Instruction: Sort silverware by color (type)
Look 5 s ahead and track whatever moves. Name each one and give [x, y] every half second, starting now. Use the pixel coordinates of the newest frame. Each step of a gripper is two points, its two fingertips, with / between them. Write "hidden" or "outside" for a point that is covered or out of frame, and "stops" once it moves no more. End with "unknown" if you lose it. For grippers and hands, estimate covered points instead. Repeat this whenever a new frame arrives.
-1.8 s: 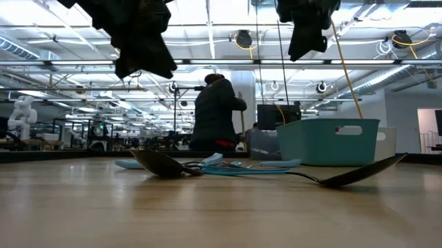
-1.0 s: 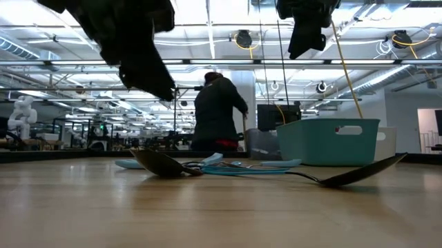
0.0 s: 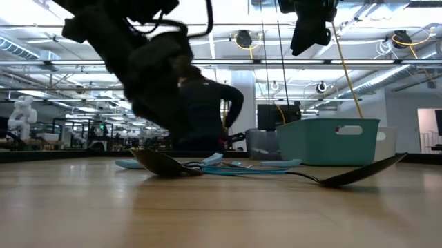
black spoon with teal handle: [204, 167] [204, 167] [204, 167] [204, 167] [194, 164] [190, 165] stops
silver utensil with pale blue handle: [203, 163] [203, 163] [202, 163] [202, 163] [193, 162] stops
robot's left gripper: [187, 136]/[193, 129] [188, 148]/[195, 144] [184, 158]/[192, 157] [184, 159]/[191, 159] [166, 162]/[174, 165] [173, 145]/[188, 142] [173, 133]/[191, 126] [237, 98]/[247, 87] [240, 122]/[249, 118] [257, 133]/[270, 128] [254, 142]/[266, 140]
robot's right gripper: [293, 49]/[295, 54] [297, 50]/[297, 56] [296, 52]/[297, 57] [296, 52]/[297, 57] [296, 52]/[297, 57] [295, 53]/[296, 58] [295, 53]/[296, 58] [299, 51]/[300, 56] [327, 39]/[328, 45] stops

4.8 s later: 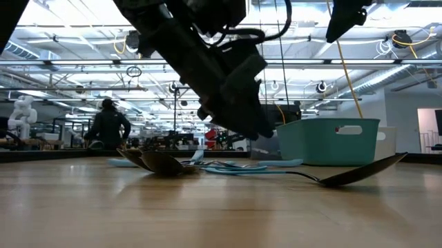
silver spoon with pale blue handle: [262, 165] [262, 165] [262, 165] [262, 165] [263, 164] [263, 164] [264, 164] [272, 121] [279, 84] [281, 55] [283, 26]
robot's left gripper: [258, 138]/[270, 135] [250, 146]/[262, 145] [247, 153]/[257, 153] [247, 164]/[257, 166] [247, 166]/[253, 167] [248, 168]/[251, 168] [249, 166]/[249, 166] [271, 119]/[271, 119] [259, 74]/[259, 74] [266, 34]/[266, 34] [274, 24]/[274, 24]
robot's right gripper: [328, 38]/[329, 42] [330, 39]/[331, 43] [330, 39]/[331, 43] [329, 39]/[331, 43] [329, 39]/[331, 43] [327, 39]/[329, 42] [326, 38]/[328, 42] [327, 39]/[329, 42] [328, 39]/[330, 43] [323, 15]/[323, 22] [320, 9]/[315, 20]

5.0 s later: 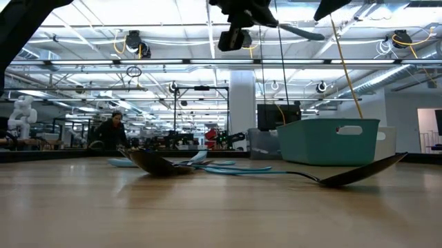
silver spoon with pale blue handle: [283, 26] [290, 13] [291, 11] [296, 13] [307, 14] hidden hidden hidden hidden hidden hidden
robot's left gripper: [274, 24]/[274, 24] [284, 7]/[284, 7] [283, 8]/[283, 8] [284, 15]/[285, 12] [286, 6]/outside outside outside outside outside outside outside
robot's right gripper: [320, 9]/[315, 20] [316, 41]/[309, 39] [316, 43]/[313, 43] [318, 44]/[317, 44] [353, 42]/[350, 44] [372, 6]/[369, 11] outside outside outside outside outside

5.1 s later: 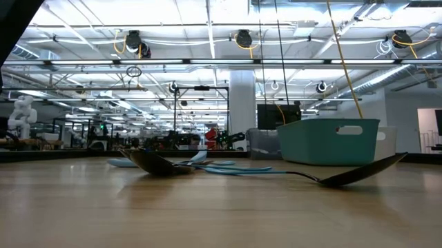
silver spoon with pale blue handle: hidden hidden hidden hidden hidden hidden hidden [327, 32] [330, 44] [340, 89] [347, 110]
robot's right gripper: outside outside outside outside outside outside [324, 1]/[326, 5] [332, 35]/[335, 37] [338, 50]/[342, 51] [343, 93]/[347, 94] [352, 113]/[356, 113]

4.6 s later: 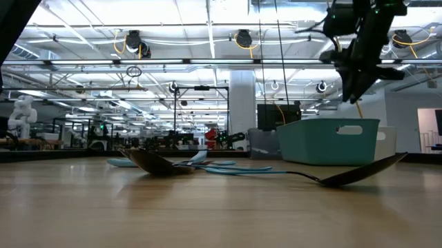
silver spoon with pale blue handle: [343, 99] [348, 112] [349, 120] hidden hidden hidden hidden hidden hidden hidden hidden
robot's left gripper: outside outside outside outside outside [240, 9]/outside [228, 37]/[232, 26] [226, 65]/[233, 55] [204, 98]/[207, 93] [170, 128]/[171, 125] [166, 125]/[166, 120]
robot's right gripper: [345, 101]/[349, 102] [353, 117]/[357, 118] [362, 130]/[365, 130] [364, 143]/[368, 142] [363, 146]/[369, 144] [350, 113]/[359, 113] [342, 79]/[351, 83] [345, 64]/[352, 71] [355, 56]/[358, 64] [365, 50]/[365, 58] [365, 50]/[365, 59]

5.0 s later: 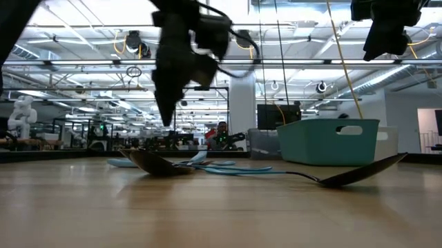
silver spoon with pale blue handle: [153, 164] [153, 164] [153, 164] [154, 164] [157, 164] [158, 163] [156, 161] [154, 149] [156, 120] [165, 99] [181, 89]
black spoon with teal handle: [176, 165] [176, 165] [176, 165] [176, 165] [177, 165] [177, 164] [176, 163] [169, 152] [177, 124] [193, 128] [178, 165]
black spoon with teal handle: [193, 165] [193, 165] [193, 165] [193, 165] [193, 165] [193, 165] [193, 165] [192, 165] [194, 166] [200, 167] [203, 167]
silver utensil with pale blue handle: [192, 162] [192, 162] [192, 162] [193, 162] [194, 162] [193, 162] [190, 162] [187, 157] [195, 153] [214, 162] [222, 167]
robot's left gripper: [166, 125]/[166, 120] [137, 131]/[130, 128] [170, 141]/[164, 142] [177, 149]/[172, 150] [177, 165]/[172, 167] [175, 167]/[172, 168] [170, 169]/[170, 169] [163, 150]/[163, 150] [153, 125]/[153, 125] [172, 104]/[172, 103] [180, 104]/[181, 103]
robot's right gripper: [365, 50]/[365, 59] [352, 52]/[355, 60] [318, 32]/[323, 42] [297, 28]/[303, 40] [298, 28]/[303, 40] [302, 23]/[305, 36] [315, 3]/[315, 19] outside [320, 3]/[320, 17] [313, 12]/[316, 24] [306, 25]/[310, 36]

